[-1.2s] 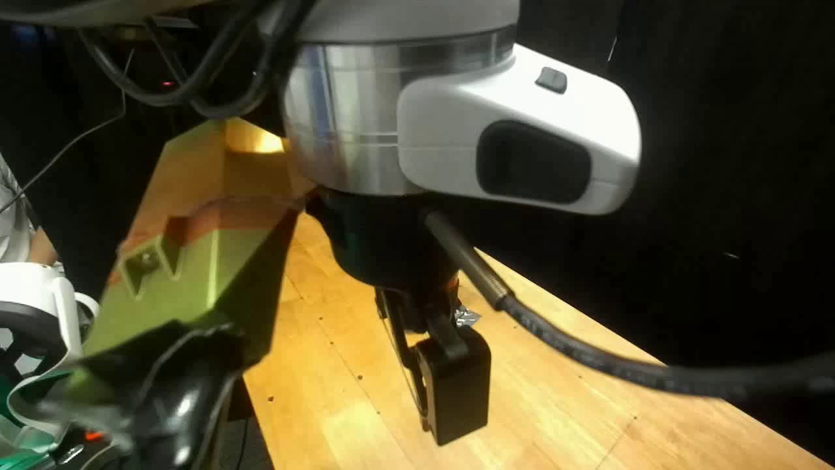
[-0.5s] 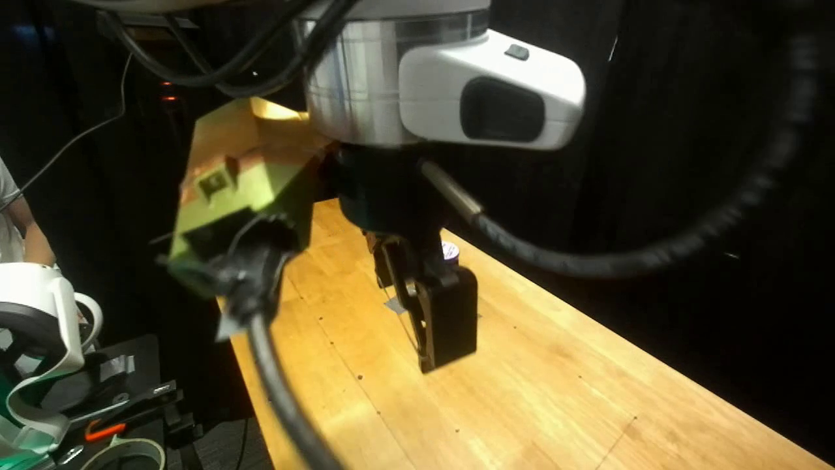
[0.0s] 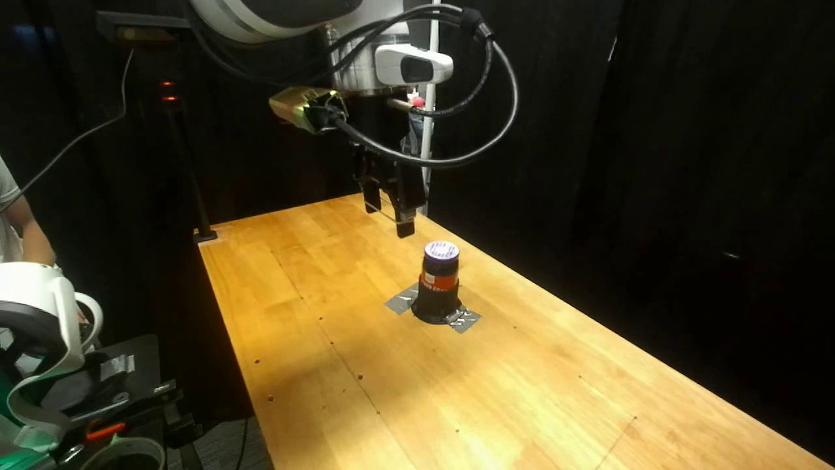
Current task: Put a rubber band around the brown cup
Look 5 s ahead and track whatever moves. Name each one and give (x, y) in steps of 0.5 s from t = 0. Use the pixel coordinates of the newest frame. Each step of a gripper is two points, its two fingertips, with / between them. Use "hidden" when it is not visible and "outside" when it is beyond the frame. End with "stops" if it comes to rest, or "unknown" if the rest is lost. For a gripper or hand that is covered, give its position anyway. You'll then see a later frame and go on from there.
thin rubber band: (389, 214) (407, 208) (439, 229) (453, 247) (451, 253) (447, 258) (441, 263) (436, 270) stops
gripper: (407, 236)/(376, 214) (420, 219)/(394, 201) (459, 248)/(430, 230) (470, 265)/(442, 245) (462, 278)/(435, 257) (461, 276)/(434, 254) (451, 278)/(424, 255) (443, 300)/(416, 274) (442, 312)/(422, 291) (432, 300)/(428, 294) (428, 269)/(426, 267)

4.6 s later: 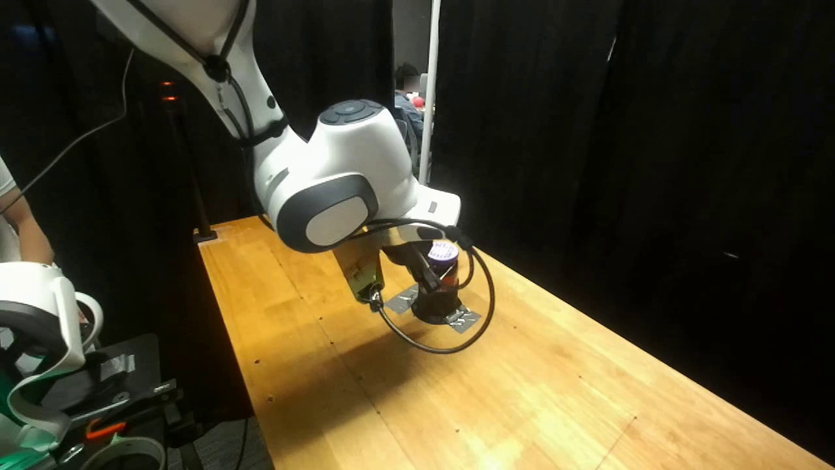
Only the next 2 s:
gripper: (429, 293)/(427, 291) (429, 270)/(427, 267) (430, 276)/(427, 273) (425, 265)/(423, 263) (435, 252)/(432, 247)

